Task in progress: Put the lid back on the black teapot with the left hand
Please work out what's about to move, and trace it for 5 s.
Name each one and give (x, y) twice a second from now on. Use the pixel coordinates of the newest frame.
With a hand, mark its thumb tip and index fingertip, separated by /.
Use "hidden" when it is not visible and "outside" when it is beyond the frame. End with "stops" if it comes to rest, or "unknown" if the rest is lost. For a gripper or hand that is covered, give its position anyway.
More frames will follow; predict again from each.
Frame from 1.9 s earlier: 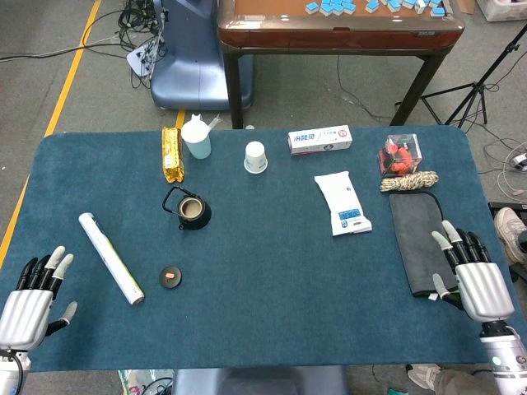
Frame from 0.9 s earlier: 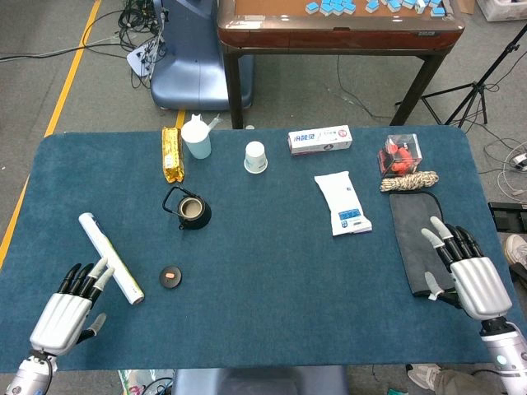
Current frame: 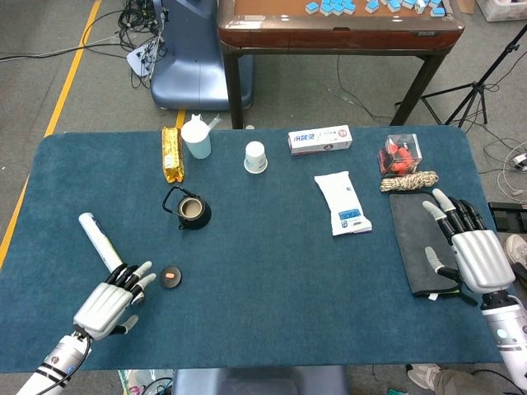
left robot hand: (136, 317)/(155, 276) (153, 301)/(171, 269) (161, 293)/(179, 264) (166, 290)/(183, 264) (168, 288)/(186, 262) (168, 288)/(187, 261) (161, 289)/(181, 262) stops
right robot hand: (428, 249)/(424, 202) (423, 243)/(418, 197) (418, 236)/(414, 193) (417, 234)/(412, 191) (415, 235)/(410, 191) (413, 235)/(408, 191) (407, 236)/(400, 193) (401, 238)/(394, 194) (400, 238)/(392, 195) (401, 239)/(394, 196) (404, 239)/(397, 196)

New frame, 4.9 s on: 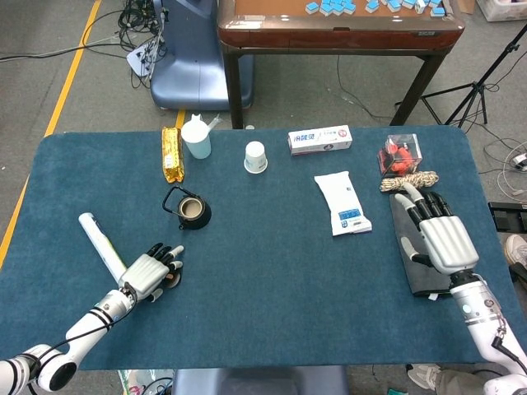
black teapot lid: (170, 277) (169, 279) (169, 279) (166, 280) (164, 277) (165, 275) (176, 270) (195, 262) (208, 248) (213, 232) (216, 220)
left robot hand: (161, 291)/(181, 265) (162, 291)/(179, 268) (163, 291)/(179, 268) (160, 293)/(176, 270) (157, 291)/(174, 268) (158, 289)/(175, 265) (168, 284)/(187, 259) (185, 276)/(206, 251) (199, 262)/(220, 237) (205, 246)/(225, 221) (208, 234)/(228, 209)
right robot hand: (403, 239)/(397, 196) (405, 239)/(399, 196) (406, 239)/(399, 196) (405, 239)/(398, 196) (403, 238)/(396, 196) (402, 237)/(395, 195) (404, 236)/(397, 194) (407, 234)/(401, 191) (409, 229)/(403, 187) (409, 225)/(403, 183) (408, 221)/(404, 179)

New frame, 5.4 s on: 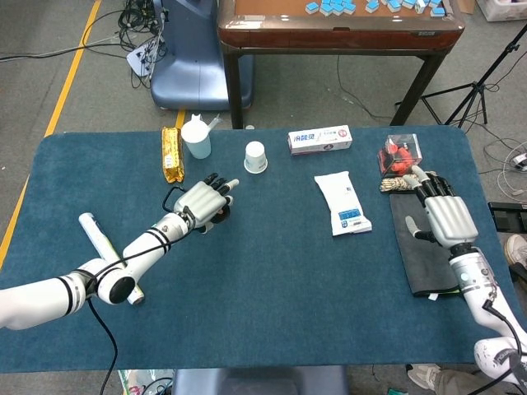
black teapot lid: (219, 212) (216, 203) (212, 199) (205, 198) (198, 197) (193, 197) (190, 201) (191, 207) stops
left robot hand: (212, 225)/(231, 202) (209, 216)/(229, 193) (204, 212)/(223, 189) (197, 211)/(217, 188) (191, 210)/(210, 187) (186, 210)/(205, 187) (183, 211)/(202, 189) (182, 212)/(201, 189) (179, 218)/(199, 194) (175, 228)/(194, 204) (171, 234)/(191, 209)
right robot hand: (408, 217)/(404, 176) (405, 215)/(403, 175) (403, 217)/(401, 175) (398, 218)/(395, 176) (391, 218)/(388, 177) (386, 218)/(383, 177) (384, 217)/(380, 176) (382, 215)/(378, 174) (379, 216)/(374, 175) (377, 219)/(371, 178) (378, 220)/(371, 179)

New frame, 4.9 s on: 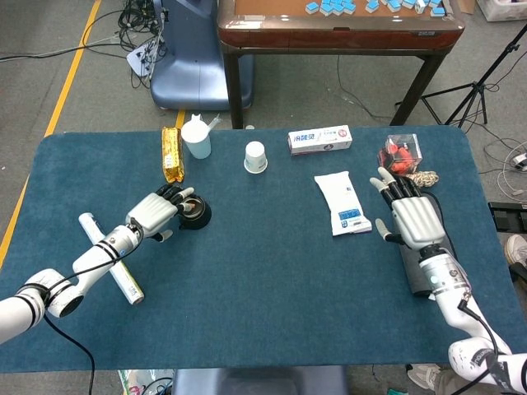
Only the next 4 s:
left robot hand: (171, 233)/(191, 208) (172, 236)/(190, 213) (174, 239)/(191, 216) (173, 239)/(190, 216) (173, 237)/(191, 214) (172, 239)/(190, 217) (164, 246)/(182, 221) (132, 261)/(146, 230) (98, 286)/(105, 253)
right robot hand: (378, 220)/(371, 179) (377, 220)/(371, 179) (379, 223)/(373, 181) (382, 222)/(376, 181) (382, 221)/(377, 180) (382, 221)/(376, 180) (384, 226)/(378, 186) (399, 246)/(393, 204) (422, 274)/(419, 231)

